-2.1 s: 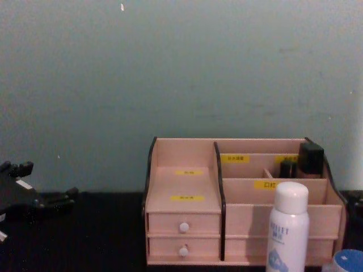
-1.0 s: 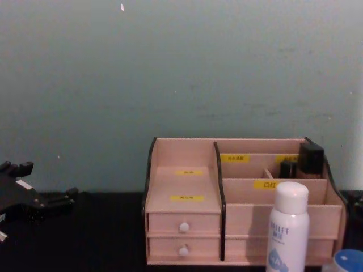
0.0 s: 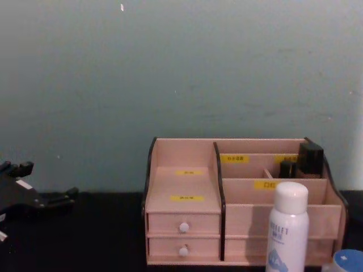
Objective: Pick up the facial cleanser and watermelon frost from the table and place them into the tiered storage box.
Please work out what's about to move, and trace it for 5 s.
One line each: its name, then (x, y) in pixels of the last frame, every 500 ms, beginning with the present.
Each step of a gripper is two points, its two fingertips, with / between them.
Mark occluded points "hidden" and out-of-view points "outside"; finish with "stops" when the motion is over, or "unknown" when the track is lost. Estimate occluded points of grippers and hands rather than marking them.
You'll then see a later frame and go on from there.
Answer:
white spray bottle: (288, 248) (288, 248) (288, 248) (288, 248) (288, 248) (288, 248) (288, 248) (286, 233) (281, 209) (275, 162) (270, 132)
right gripper: outside (312, 270)/(342, 240) (297, 261)/(329, 222) (281, 249)/(314, 218) (275, 241)/(308, 212) (269, 244)/(305, 217) (271, 241)/(302, 218) (270, 226)/(299, 207) (267, 204)/(297, 186) (261, 158)/(291, 144) (255, 128)/(284, 118)

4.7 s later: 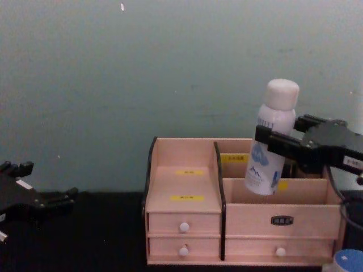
white spray bottle: (272, 137) (268, 129) (264, 126) (259, 134) (256, 148) (254, 156) (253, 158) (252, 159) stops
right gripper: (258, 133)/(288, 121) (254, 125)/(282, 115) (250, 122)/(277, 114) (245, 129)/(272, 121) (242, 144)/(268, 136) (240, 152)/(266, 143) (241, 147)/(270, 135) (241, 141)/(273, 127) (242, 138)/(276, 122) outside outside

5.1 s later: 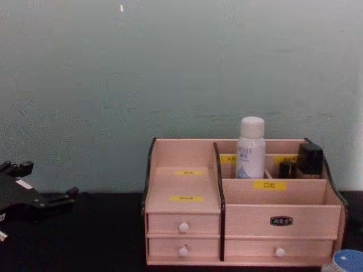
frosted cream jar with blue lid: (348, 271) (348, 271) (348, 271) (348, 271) (348, 271) (348, 271) (348, 271) (348, 271) (348, 271) (317, 245) (286, 219)
right gripper: outside outside (321, 271)/(345, 270) (318, 271)/(342, 271) outside outside outside outside (332, 271)/(355, 271) (303, 242)/(326, 235) (275, 212)/(297, 197)

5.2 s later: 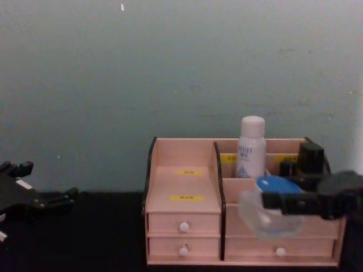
frosted cream jar with blue lid: (274, 208) (230, 182) (208, 169) (197, 168) (191, 170) (192, 174) (192, 175) stops
right gripper: (264, 200)/(285, 182) (218, 174)/(239, 159) (196, 160)/(215, 148) (185, 158)/(204, 148) (180, 161)/(199, 151) (180, 164)/(199, 155) (179, 165)/(202, 156) (178, 165)/(205, 156) (178, 162)/(209, 151) (200, 152)/(230, 138) (282, 164)/(309, 148)

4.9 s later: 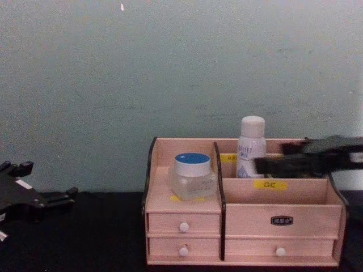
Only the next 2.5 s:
right gripper: (256, 165)/(282, 149) (332, 161)/(362, 147) outside outside outside outside

